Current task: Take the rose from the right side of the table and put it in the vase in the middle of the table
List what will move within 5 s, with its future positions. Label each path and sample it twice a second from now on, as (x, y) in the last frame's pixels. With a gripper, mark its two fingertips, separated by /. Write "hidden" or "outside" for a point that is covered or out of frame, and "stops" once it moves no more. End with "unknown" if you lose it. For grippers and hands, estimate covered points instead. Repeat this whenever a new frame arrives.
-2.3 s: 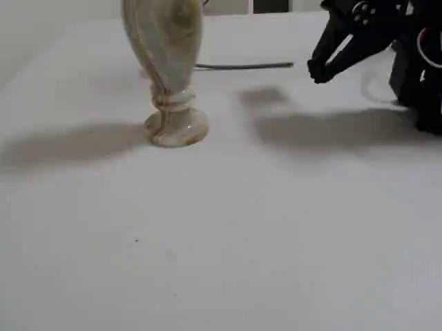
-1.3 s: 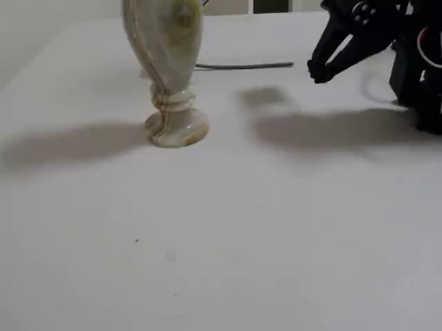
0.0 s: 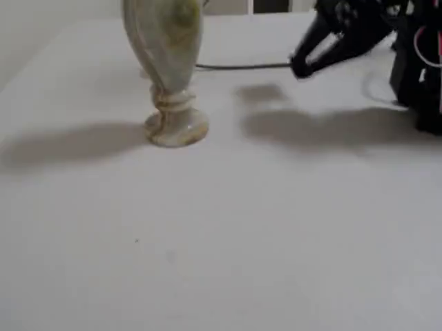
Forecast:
black robot gripper: (299, 77)/(292, 66) outside outside outside (193, 79)/(184, 64) (192, 77)/(186, 68) (194, 78)/(190, 71) outside outside outside outside

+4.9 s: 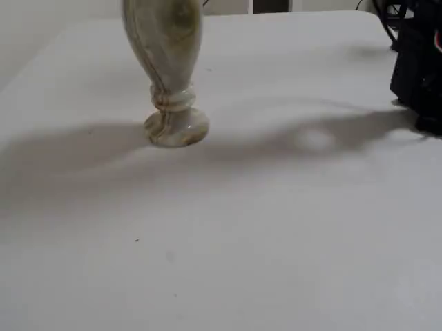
black robot gripper: outside outside outside outside outside outside outside outside (309, 59)/(304, 48) (308, 83)/(302, 72) (308, 86)/(302, 76)

